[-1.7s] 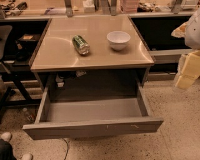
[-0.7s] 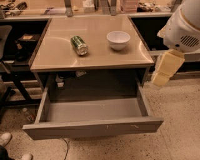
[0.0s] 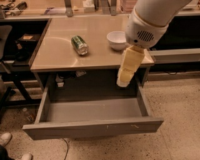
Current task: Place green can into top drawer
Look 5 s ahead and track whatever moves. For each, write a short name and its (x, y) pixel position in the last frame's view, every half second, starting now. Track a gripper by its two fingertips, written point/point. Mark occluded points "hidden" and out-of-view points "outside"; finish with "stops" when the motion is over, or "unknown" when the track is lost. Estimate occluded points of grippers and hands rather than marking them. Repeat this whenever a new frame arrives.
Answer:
yellow-fingered robot gripper: (122, 84)/(129, 35) (115, 83)/(122, 36) (100, 75)/(108, 33) (95, 68)/(103, 30) (82, 60)/(93, 26) (70, 54)/(84, 24) (67, 54)/(83, 25) (64, 52)/(82, 27) (63, 48)/(84, 27) (64, 45)/(85, 27) (64, 42)/(87, 26)

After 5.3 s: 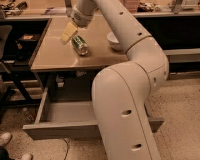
green soda can: (80, 45) (80, 45) (80, 46) (80, 45) (80, 45) (79, 47) (79, 47) (81, 46) (83, 43) (85, 46) (87, 49)
yellow-fingered robot gripper: (62, 42)/(85, 28) (63, 44)/(86, 31) (64, 46)/(87, 33) (64, 48)/(87, 36) (65, 50)/(86, 38) (70, 51)/(84, 41) (72, 50)/(83, 41) (72, 48)/(84, 40) (73, 46)/(85, 37) (76, 48)/(87, 39) (78, 51)/(90, 42)

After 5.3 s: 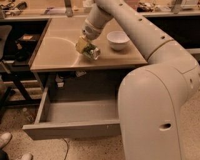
green soda can: (88, 50) (92, 55) (94, 64) (95, 69) (95, 78) (95, 90) (93, 102) (92, 102) (89, 102) (86, 104) (86, 106)
yellow-fingered robot gripper: (79, 52)/(91, 43) (82, 57)/(94, 48) (83, 64)/(97, 55) (84, 70)/(98, 61) (84, 79)/(98, 70) (84, 90)/(98, 81) (83, 101)/(97, 92) (82, 101)/(96, 93) (80, 101)/(93, 94) (77, 102)/(90, 95) (78, 104)/(90, 98)

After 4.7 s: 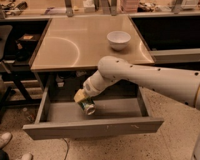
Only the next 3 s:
green soda can: (86, 104) (87, 107) (87, 108) (88, 108) (88, 108) (88, 108) (86, 109)
yellow-fingered robot gripper: (77, 103)/(90, 96) (78, 105)/(91, 99) (78, 105)/(91, 99) (80, 105)/(92, 99) (80, 105)/(92, 99) (79, 105)/(93, 99) (76, 107)/(95, 98)

